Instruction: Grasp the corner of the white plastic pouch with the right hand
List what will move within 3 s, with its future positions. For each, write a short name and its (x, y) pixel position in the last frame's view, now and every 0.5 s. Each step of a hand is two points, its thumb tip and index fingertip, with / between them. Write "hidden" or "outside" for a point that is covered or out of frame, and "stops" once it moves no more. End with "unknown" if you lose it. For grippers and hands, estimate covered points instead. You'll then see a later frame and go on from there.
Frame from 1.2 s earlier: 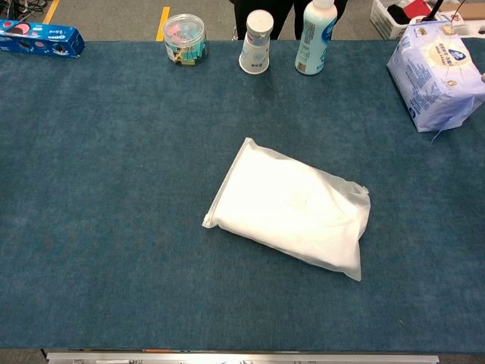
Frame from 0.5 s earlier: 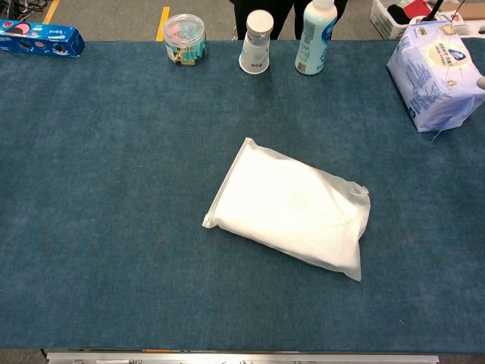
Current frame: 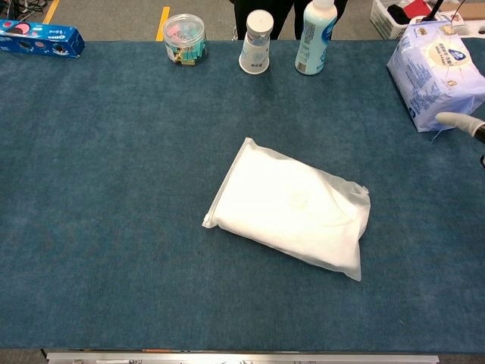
five-fingered robot right hand: (483, 144)/(437, 117) (415, 187)/(372, 175) (375, 199)/(338, 194) (372, 202)/(336, 198) (366, 201)/(327, 196) (368, 201)/(330, 197) (372, 195)/(332, 189)

